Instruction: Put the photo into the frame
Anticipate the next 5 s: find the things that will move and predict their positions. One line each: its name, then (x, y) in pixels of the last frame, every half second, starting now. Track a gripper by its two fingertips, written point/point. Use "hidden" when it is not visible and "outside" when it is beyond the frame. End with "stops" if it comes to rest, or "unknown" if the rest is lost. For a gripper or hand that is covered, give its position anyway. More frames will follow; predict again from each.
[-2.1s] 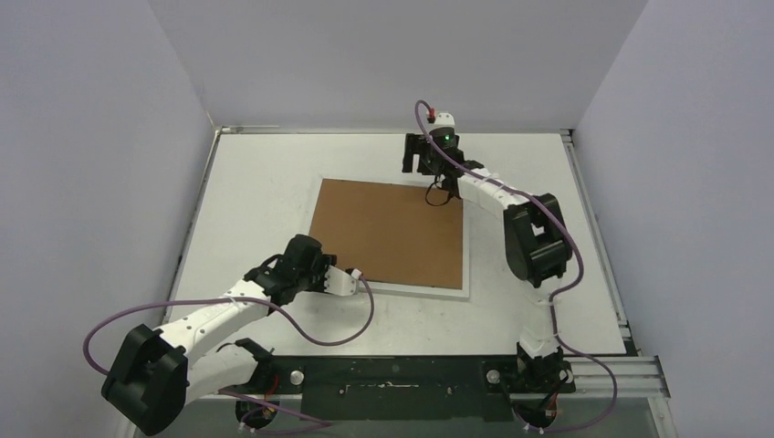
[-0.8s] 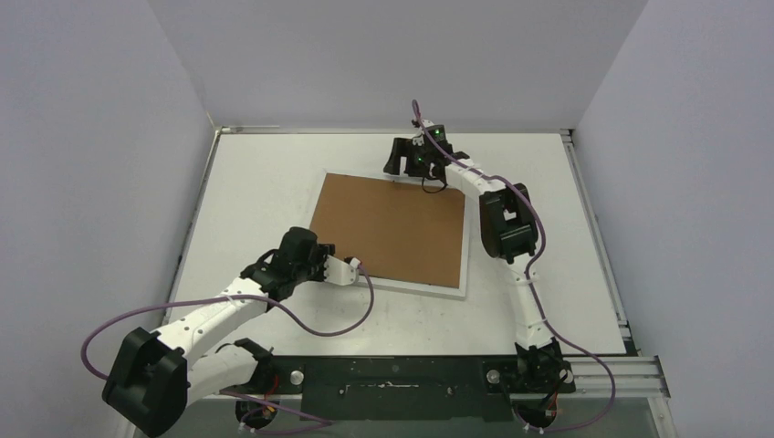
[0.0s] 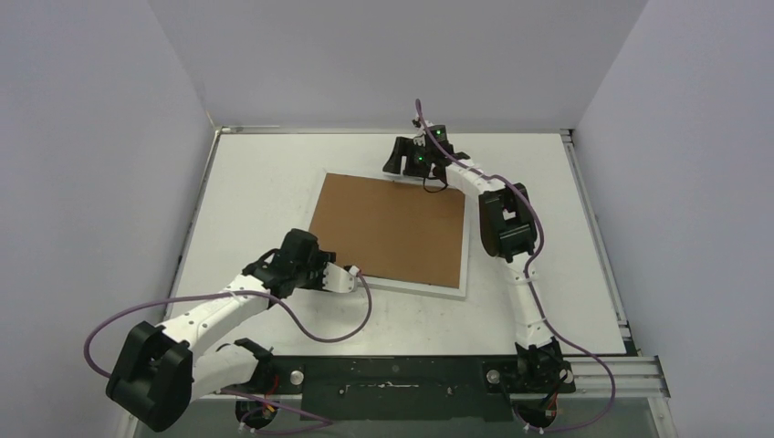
brown backing board: (389, 230) (389, 231) (388, 231) (386, 231) (384, 230) (383, 211) stops
robot's left gripper: (315, 258)/(314, 271) (312, 251)/(311, 265) (310, 254)/(308, 267) (307, 253)/(306, 264) (300, 241)/(300, 251) (299, 211)/(301, 221) (308, 180)/(312, 190) (310, 202)/(311, 204) stops
robot's right gripper: (383, 170)/(402, 173) (376, 174)/(394, 175) (374, 175)/(392, 176) (372, 177)/(389, 177) (373, 177)/(389, 177) (375, 176)/(391, 176) (367, 184)/(381, 184) (370, 181)/(385, 181) (374, 169)/(391, 172) (466, 165)/(485, 181) (466, 211)/(476, 234)

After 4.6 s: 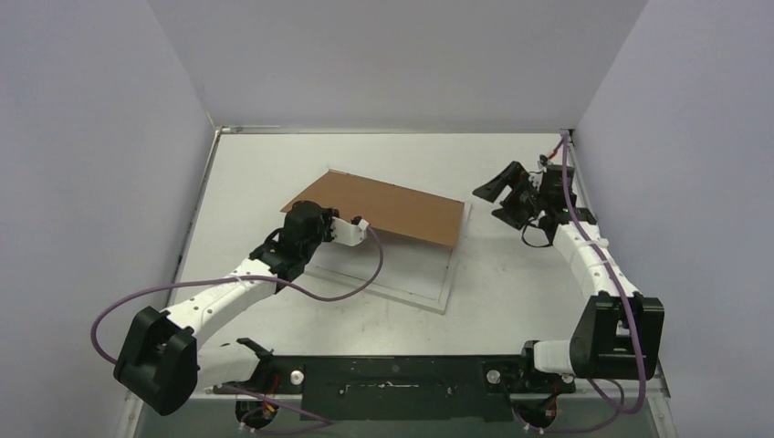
brown backing board: (382, 208) (382, 206) (381, 205) (378, 174) (375, 142) (390, 123) (418, 137) (417, 164) (412, 180) (404, 200) (400, 206)
robot's left gripper: (310, 203)/(310, 205) (310, 204)/(310, 206) (309, 206)/(309, 208) (302, 197)/(307, 219) (270, 179)/(292, 215) (272, 192)/(295, 228) (263, 177)/(288, 190) (281, 193)/(294, 194) (292, 205)/(299, 205) (295, 211)/(300, 212) (294, 225)/(298, 225)
robot's right gripper: (473, 192)/(491, 211) (460, 208)/(468, 231) (442, 217)/(443, 221) (439, 196)/(440, 199) (430, 165)/(430, 167) (465, 112)/(466, 114) (483, 137)/(484, 139) (478, 157)/(479, 159) (466, 168)/(468, 170) (453, 191)/(454, 193) (454, 191)/(455, 193)

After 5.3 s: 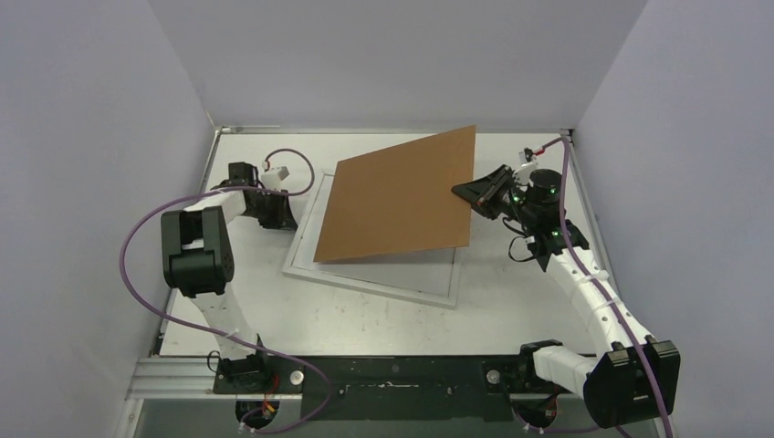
brown backing board: (398, 200) (393, 201) (392, 204) (391, 208) (389, 212) (388, 211) (385, 213) (383, 215) (382, 218) (383, 221) (383, 224)
robot's right gripper: (453, 188)/(455, 190) (448, 190)/(449, 192) (447, 196)/(448, 198) (444, 199)/(445, 201) (442, 203)/(443, 205) (441, 202)/(442, 204) (437, 204)/(438, 206) (436, 207)/(437, 209) (435, 213)/(436, 215) (437, 217)/(438, 219) (438, 233)/(447, 238)

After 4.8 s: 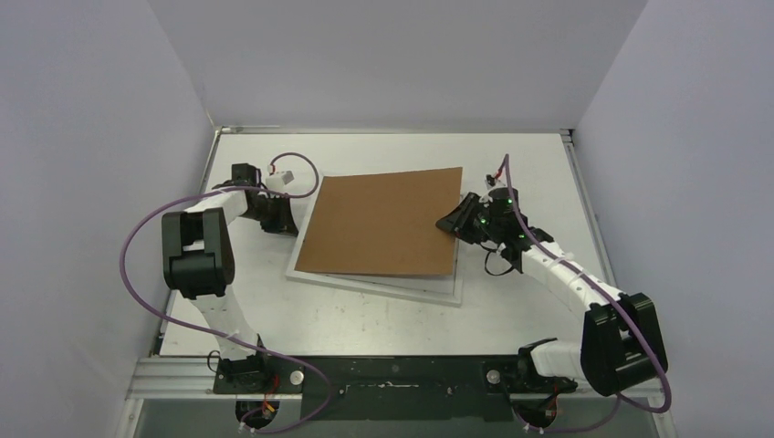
robot's right gripper: (437, 224)/(443, 228) (436, 233)/(448, 237) (434, 243)/(454, 247) (433, 243)/(460, 247) (433, 245)/(462, 247) (437, 248)/(466, 250) (428, 249)/(455, 251) (440, 239)/(467, 244) (438, 240)/(463, 246) stops

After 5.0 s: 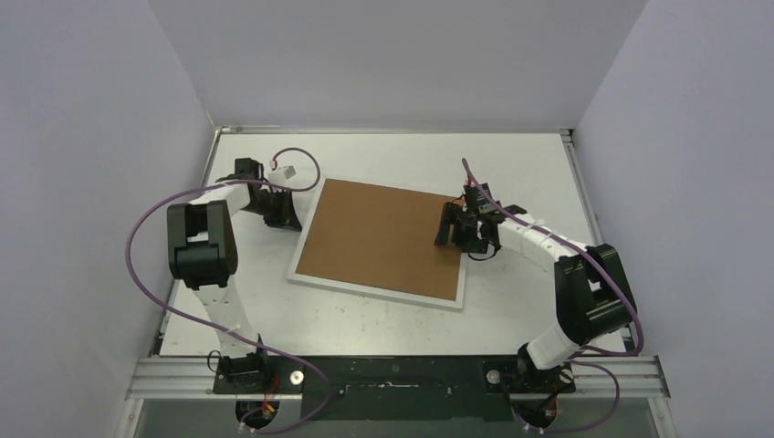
brown backing board: (385, 237) (383, 236) (382, 236) (380, 235) (378, 235) (376, 234) (374, 234) (374, 233) (374, 233) (370, 220) (369, 222)
white picture frame: (385, 238) (383, 238) (382, 237) (380, 237) (378, 236) (376, 236) (374, 236) (374, 236) (374, 236) (370, 228) (369, 228)
robot's right gripper: (436, 243)/(461, 249) (431, 246)/(458, 249) (429, 245)/(456, 247) (426, 249)/(454, 251) (423, 251)/(450, 252) (421, 250)/(448, 252) (419, 248)/(446, 251) (418, 251)/(445, 253) (418, 253)/(446, 253) (413, 235)/(444, 232) (411, 244)/(442, 242)

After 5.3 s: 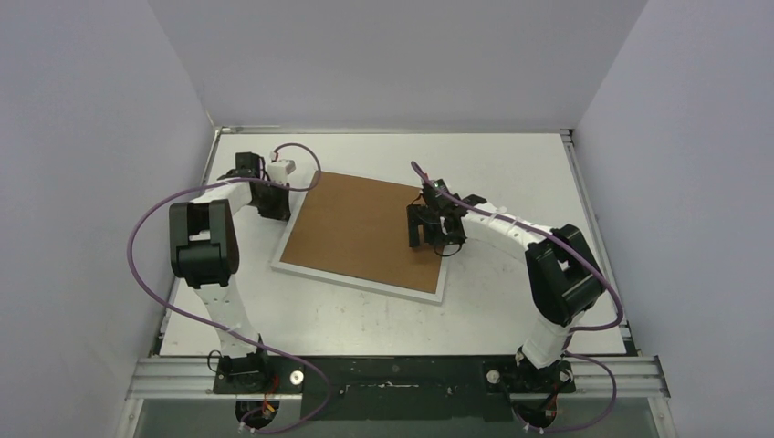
brown backing board: (369, 229) (352, 225) (347, 224) stops
white picture frame: (369, 231) (352, 227) (347, 226) stops
robot's left gripper: (293, 220)/(294, 220) (307, 200)/(308, 201) (345, 213)/(346, 214) (327, 202)/(328, 203) (324, 201)/(325, 201) (324, 201)/(325, 202) (295, 181)/(298, 181) (263, 193)/(276, 193) (275, 205)/(286, 203) stops
robot's right gripper: (411, 245)/(441, 243) (396, 242)/(426, 240) (386, 237)/(415, 235) (390, 237)/(419, 236) (397, 233)/(425, 233) (397, 228)/(425, 230) (399, 232)/(425, 236) (396, 228)/(421, 234) (395, 226)/(420, 233) (395, 224)/(419, 233) (396, 211)/(418, 222)

